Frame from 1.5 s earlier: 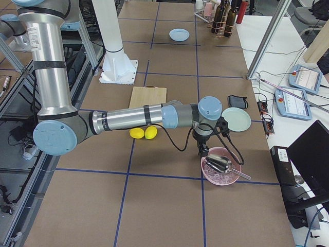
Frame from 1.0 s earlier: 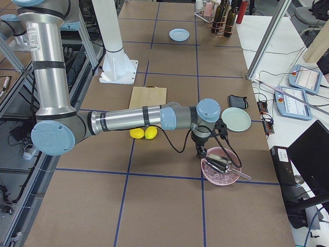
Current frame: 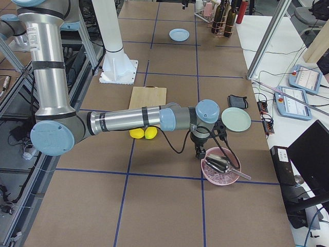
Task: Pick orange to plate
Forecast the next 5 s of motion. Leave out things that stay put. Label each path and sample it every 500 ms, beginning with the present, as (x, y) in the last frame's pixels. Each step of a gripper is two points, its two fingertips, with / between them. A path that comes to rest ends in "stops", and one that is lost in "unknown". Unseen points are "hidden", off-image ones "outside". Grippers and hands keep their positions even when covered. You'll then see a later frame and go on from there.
light blue plate: (179, 34) (179, 34) (179, 34) (179, 34) (178, 34) (177, 35) (177, 42) (176, 56) (175, 68) (176, 72) (176, 74)
robot's left gripper: (185, 8)/(182, 11) (184, 21)/(183, 25) (180, 26)/(179, 30) (179, 28)/(178, 32) (178, 31)/(178, 32) (178, 31)/(178, 31) (179, 33)/(179, 33) (175, 51)/(175, 51) (173, 64)/(173, 64) (174, 66)/(174, 67) (173, 63)/(174, 64)
robot's right gripper: (193, 139)/(198, 156) (193, 139)/(197, 156) (192, 139)/(197, 156) (192, 139)/(197, 156) (193, 138)/(197, 155) (193, 137)/(198, 154) (194, 134)/(199, 150) (194, 131)/(199, 147) (193, 129)/(199, 145) (192, 123)/(197, 139) (188, 108)/(190, 121)

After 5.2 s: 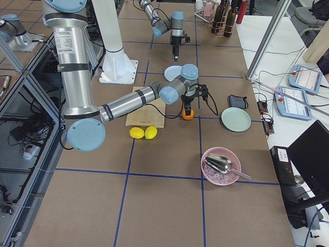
orange fruit: (188, 114) (188, 114) (188, 114) (188, 114) (188, 114) (188, 113) (188, 111) (184, 91) (181, 80) (179, 77) (178, 74)
robot's left gripper: (173, 61)/(174, 63) (174, 59)/(175, 62) (174, 59)/(175, 61) (174, 59)/(175, 61) (174, 59)/(175, 61) (174, 59)/(175, 61) (174, 59)/(175, 61) (174, 51)/(175, 51) (176, 40)/(177, 39) stops
robot's right gripper: (186, 103)/(187, 115) (185, 103)/(186, 114) (187, 106)/(187, 117) (188, 105)/(188, 116) (187, 107)/(187, 118) (187, 109)/(187, 120) (188, 108)/(188, 117) (186, 90)/(185, 99) (177, 71)/(175, 79) stops

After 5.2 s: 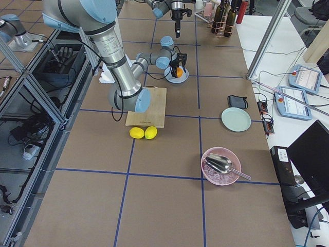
robot's left gripper: (176, 39)/(177, 38) (176, 39)/(177, 38) (177, 39)/(178, 38) (182, 37)/(182, 38) (188, 28)/(185, 30) (189, 10)/(185, 14) outside/(182, 3) outside/(180, 2) stops
robot's right gripper: (178, 70)/(176, 77) (178, 69)/(176, 78) (180, 65)/(178, 76) (190, 86)/(189, 98) (197, 114)/(200, 128) (193, 136)/(199, 152) (189, 142)/(195, 159) (189, 141)/(194, 158) (188, 141)/(194, 158) (185, 142)/(190, 159) (182, 143)/(187, 160)

